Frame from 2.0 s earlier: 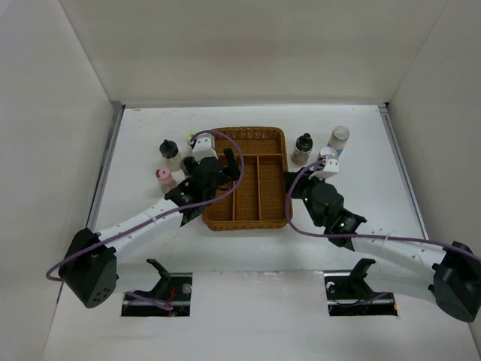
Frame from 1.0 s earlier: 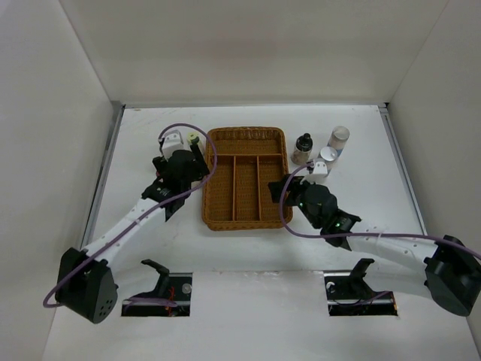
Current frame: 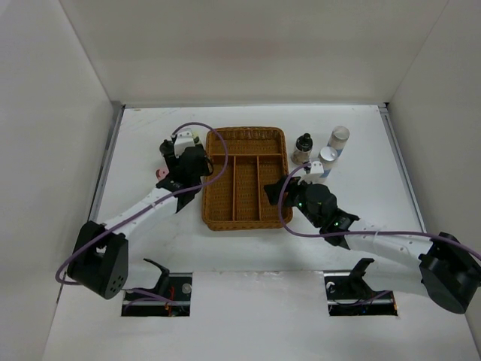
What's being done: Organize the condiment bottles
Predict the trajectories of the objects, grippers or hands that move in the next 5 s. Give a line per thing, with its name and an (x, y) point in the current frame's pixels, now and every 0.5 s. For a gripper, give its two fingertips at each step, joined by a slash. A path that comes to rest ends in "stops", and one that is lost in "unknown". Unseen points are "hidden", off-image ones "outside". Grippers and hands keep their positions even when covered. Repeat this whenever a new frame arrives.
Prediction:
yellow-capped bottle: (195, 145) hidden (195, 145) (195, 145) hidden hidden hidden hidden hidden hidden (224, 166)
robot's left gripper: (180, 165)/(197, 161) (203, 121)/(222, 118) (217, 126)/(233, 124) (214, 129)/(237, 127) (194, 122)/(210, 117) (185, 136)/(200, 131) (185, 140)/(196, 137) (190, 131)/(203, 127) (212, 152)/(225, 150) (214, 160)/(236, 158) (167, 164)/(186, 155)

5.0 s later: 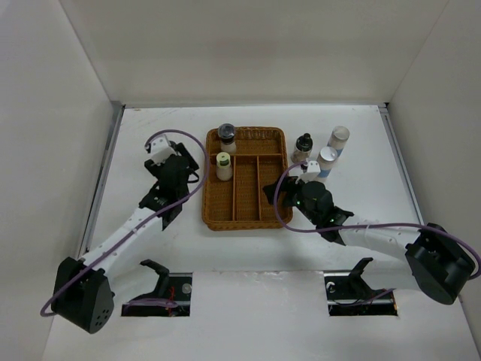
robot's left gripper: (167, 164)/(185, 155) (152, 181)/(170, 170) (158, 178)/(169, 171) (195, 168)/(208, 165) (212, 176)/(225, 175) (206, 172)/(229, 169) (165, 164)/(186, 153) (159, 148)/(179, 138) (160, 145)/(179, 136) (154, 146)/(174, 136) (159, 145)/(173, 139)

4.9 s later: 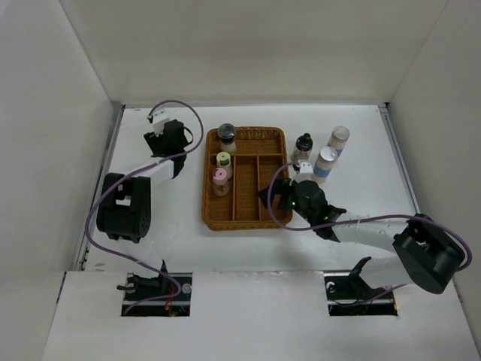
black-capped bottle of white powder: hidden hidden (192, 187) (212, 195) (220, 201) stops
silver-lidded shaker with blue label: (324, 164) (324, 164) (324, 164) (324, 164) (324, 164) hidden hidden (323, 164) (314, 166) (281, 135) (258, 136)
robot's left gripper: (159, 146)/(174, 139) (157, 154)/(173, 146) (176, 168)/(195, 165) (201, 180)/(220, 180) (210, 188)/(230, 189) (194, 177)/(222, 174) (170, 186)/(191, 174) (176, 186)/(194, 173) stops
robot's right gripper: (258, 192)/(278, 191) (258, 192)/(278, 191) (259, 191)/(278, 189) (260, 188)/(280, 186) (268, 185)/(280, 184) (283, 174)/(286, 174) (314, 140)/(338, 147) (319, 151)/(343, 158) (313, 160)/(331, 163) (278, 124)/(297, 125) (246, 122)/(263, 121)

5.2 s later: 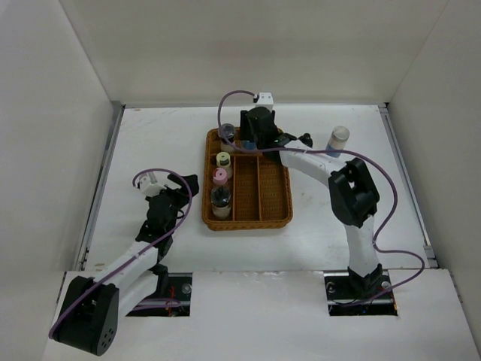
silver-lidded shaker with blue label: (337, 144) (337, 144) (337, 144) (337, 144) (327, 133) (296, 122) (269, 136) stops
robot's right gripper: (243, 128)/(260, 128) (241, 124)/(263, 124) (333, 110)/(356, 121) (329, 132)/(350, 140) (336, 129)/(353, 135) (291, 100)/(309, 103) (263, 129)/(279, 129) (260, 129)/(281, 130) (295, 124)/(319, 129) (297, 140)/(319, 144) (302, 145)/(318, 148)

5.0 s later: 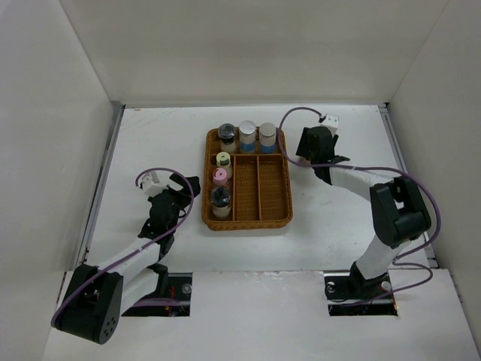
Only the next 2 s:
black-capped bottle of brown spice: (304, 149) (274, 154) (247, 163) stops
robot's right gripper: (303, 145)/(320, 149) (263, 148)/(281, 148) (239, 160)/(256, 157) (240, 153)/(264, 151) (289, 169)/(314, 173)

